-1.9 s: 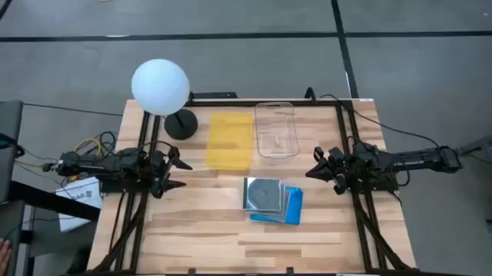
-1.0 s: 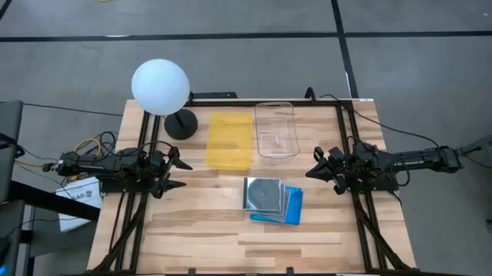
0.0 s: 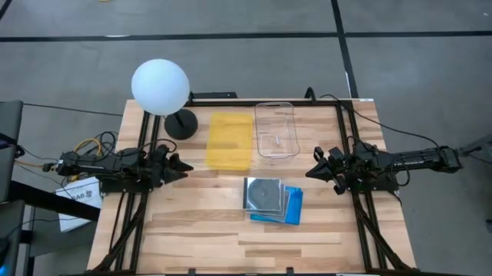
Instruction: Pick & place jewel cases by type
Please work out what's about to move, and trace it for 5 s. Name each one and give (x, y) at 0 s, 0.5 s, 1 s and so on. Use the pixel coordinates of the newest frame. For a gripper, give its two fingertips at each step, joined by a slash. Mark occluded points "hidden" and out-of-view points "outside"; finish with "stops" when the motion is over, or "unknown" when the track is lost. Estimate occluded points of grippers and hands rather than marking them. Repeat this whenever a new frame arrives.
robot's left gripper: (194, 169)/(189, 175) (194, 160)/(189, 162) (198, 150)/(197, 155) (219, 156)/(224, 161) (224, 173)/(231, 177) (227, 191)/(234, 193) (217, 190)/(220, 189) (231, 194)/(234, 192) (240, 196)/(244, 194) (240, 194)/(244, 193) (243, 193)/(247, 191)
robot's right gripper: (306, 176)/(306, 176) (306, 176)/(306, 176) (303, 164)/(303, 164) (302, 170)/(302, 170) (299, 184)/(299, 184) (296, 194)/(296, 194) (292, 196)/(292, 196) (284, 197)/(284, 197) stops

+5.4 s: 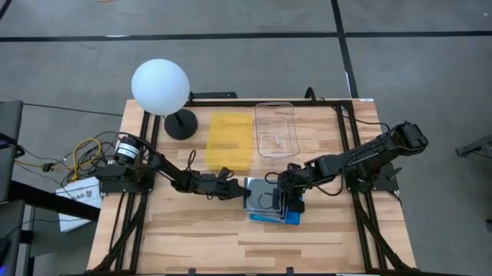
black-backed jewel case: (262, 195) (259, 197) (258, 197) (254, 197) stops
robot's right gripper: (284, 196)/(284, 196) (279, 197)/(279, 197) (272, 197)/(272, 197) (271, 196)/(271, 196) (280, 193)/(280, 193) (280, 193)/(280, 193) (282, 193)/(282, 193) (279, 196)/(279, 196) (280, 201)/(280, 201) stops

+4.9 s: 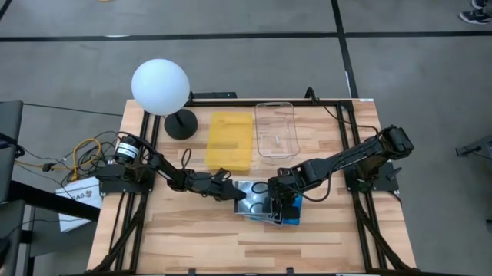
black-backed jewel case: (253, 198) (253, 198) (255, 198) (257, 199) (258, 199) (257, 195) (258, 190) (252, 181) (245, 161) (239, 152) (235, 156)
robot's left gripper: (243, 197)/(246, 196) (241, 199)/(244, 199) (240, 198)/(242, 197) (242, 199)/(243, 198) (242, 198)/(243, 198) (242, 194)/(242, 194) (243, 189)/(243, 189) (237, 181)/(237, 181) (229, 162)/(229, 163) (221, 150)/(221, 152) (219, 158)/(219, 159)
robot's right gripper: (279, 201)/(279, 201) (279, 201)/(279, 201) (279, 201)/(279, 201) (278, 201)/(278, 201) (278, 201)/(278, 201) (283, 199)/(283, 199) (286, 184)/(286, 184) (298, 177)/(298, 177) (300, 173)/(300, 173) (298, 169)/(298, 169) (285, 163)/(285, 163)

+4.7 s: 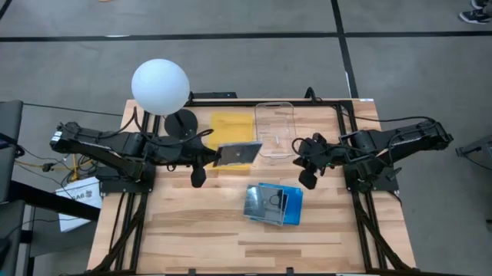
black-backed jewel case: (238, 154) (234, 157) (233, 155) (238, 147) (238, 148) (244, 140) (255, 121) (265, 105) (269, 115) (271, 129) (272, 140)
robot's left gripper: (221, 154)/(222, 156) (217, 157)/(217, 159) (216, 154)/(217, 155) (223, 148)/(223, 148) (222, 148)/(223, 148) (230, 143)/(231, 144) (242, 120)/(243, 121) (252, 103)/(253, 104) (259, 112)/(259, 113) (263, 125)/(263, 127) (266, 137)/(266, 138)
robot's right gripper: (294, 162)/(294, 162) (283, 168)/(283, 168) (283, 166)/(283, 166) (283, 169)/(283, 169) (283, 169)/(283, 169) (284, 167)/(284, 167) (285, 164)/(285, 164) (289, 164)/(289, 164) (291, 165)/(291, 165) (291, 161)/(291, 161) (294, 155)/(294, 155)

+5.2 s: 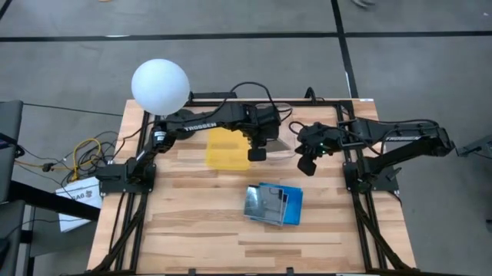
black-backed jewel case: (272, 143) (269, 146) (261, 148) (260, 152) stops
clear plastic bin: (275, 132) (270, 135) (264, 140) (263, 141) (264, 141) (264, 140) (264, 140) (263, 142) (262, 144) stops
yellow plastic bin: (230, 141) (228, 141) (223, 141) stops
robot's left gripper: (265, 141)/(265, 142) (262, 147)/(262, 149) (253, 149)/(253, 151) (253, 157)/(253, 158) (255, 160)/(255, 161) (254, 164)/(254, 166) (254, 164)/(254, 166) (253, 164)/(253, 166) (254, 164)/(254, 167) (255, 166)/(254, 169) (255, 170)/(254, 176)

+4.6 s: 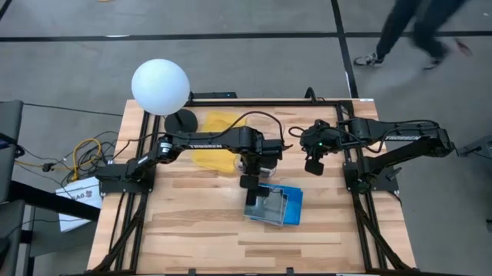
robot's left gripper: (255, 169)/(254, 172) (254, 170)/(254, 176) (254, 168)/(253, 174) (258, 155)/(258, 162) (271, 160)/(271, 166) (279, 173)/(280, 179) (263, 173)/(265, 178) (239, 191)/(242, 195) (236, 199)/(239, 201) (234, 197)/(236, 198) (235, 194)/(237, 195)
robot's right gripper: (303, 150)/(303, 150) (303, 150)/(303, 150) (303, 150)/(303, 150) (310, 150)/(310, 150) (315, 159)/(315, 159) (315, 161)/(315, 161) (316, 164)/(316, 164) (307, 178)/(307, 178) (302, 191)/(302, 191) (291, 197)/(291, 197) (287, 204)/(287, 204)

